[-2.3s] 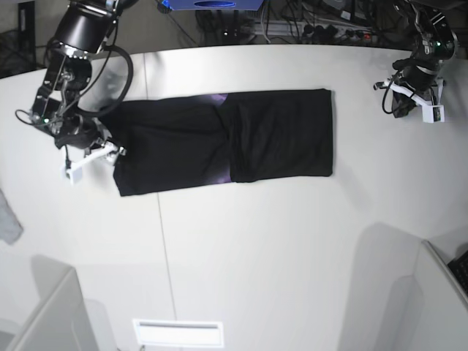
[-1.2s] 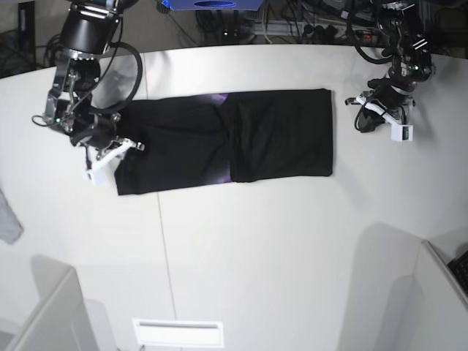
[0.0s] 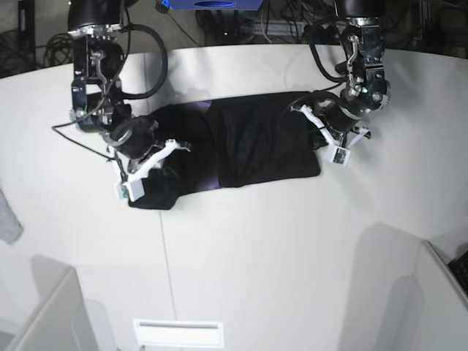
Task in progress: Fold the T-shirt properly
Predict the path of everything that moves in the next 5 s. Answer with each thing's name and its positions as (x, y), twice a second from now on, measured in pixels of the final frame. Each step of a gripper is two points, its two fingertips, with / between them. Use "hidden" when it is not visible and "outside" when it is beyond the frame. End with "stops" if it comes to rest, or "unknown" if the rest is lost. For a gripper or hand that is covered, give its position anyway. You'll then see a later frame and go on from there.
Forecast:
black T-shirt with sun print: (225, 144) (243, 143) (260, 142) (276, 140) (285, 138) (286, 137) (285, 139) (287, 138) (289, 137) stops
robot's left gripper: (307, 147)/(306, 147) (320, 146)/(319, 146) (327, 141)/(327, 141) (326, 142)/(326, 142) (327, 141)/(326, 141) (365, 127)/(365, 127) (403, 111)/(403, 111) (403, 110)/(403, 110) (403, 110)/(403, 110) (395, 114)/(395, 114) (391, 138)/(371, 137)
robot's right gripper: (176, 179)/(173, 179) (221, 174)/(218, 174) (248, 168)/(245, 168) (280, 160)/(276, 160) (315, 151)/(312, 152) (310, 147)/(307, 148) (309, 153)/(299, 155) (338, 154)/(316, 163) (376, 127)/(357, 144) (330, 172)/(330, 172) (199, 165)/(199, 165)

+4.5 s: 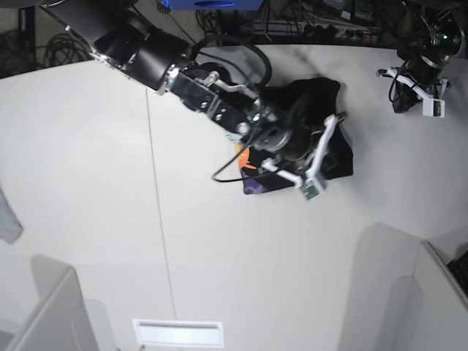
black T-shirt with sun print: (292, 136) (292, 136) (292, 136) (292, 136) (278, 138) (263, 140) (247, 137) (231, 134) (221, 133) (222, 138) (227, 149)
robot's left gripper: (395, 114)/(395, 114) (391, 138)/(371, 137) (358, 138)/(329, 137) (333, 142)/(308, 141) (307, 136)/(301, 134) (281, 150)/(276, 146) (265, 159)/(263, 151) (243, 158)/(242, 151) (228, 164)/(229, 156) (225, 162)/(225, 154) (228, 177)/(229, 168)
robot's right gripper: (330, 172)/(330, 172) (199, 165)/(199, 165) (189, 152)/(189, 152) (184, 145)/(184, 145) (126, 138)/(126, 138) (88, 112)/(88, 112) (75, 88)/(75, 88) (80, 88)/(80, 88) (85, 85)/(85, 85) (87, 81)/(87, 80) (88, 83)/(88, 82)

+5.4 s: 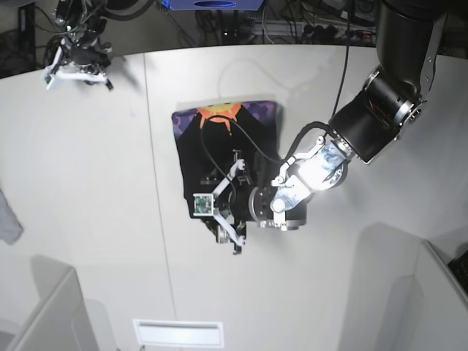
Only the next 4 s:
robot's left gripper: (205, 221)/(204, 188) (247, 221)/(247, 220) (330, 182)/(330, 182) (351, 86)/(351, 86) (359, 11)/(359, 11) outside outside outside (308, 22)/(308, 22)
robot's right gripper: (89, 85)/(89, 85) (101, 102)/(101, 102) (94, 120)/(94, 120) (110, 99)/(110, 99) (117, 41)/(117, 41) outside outside outside (147, 24)/(147, 24)

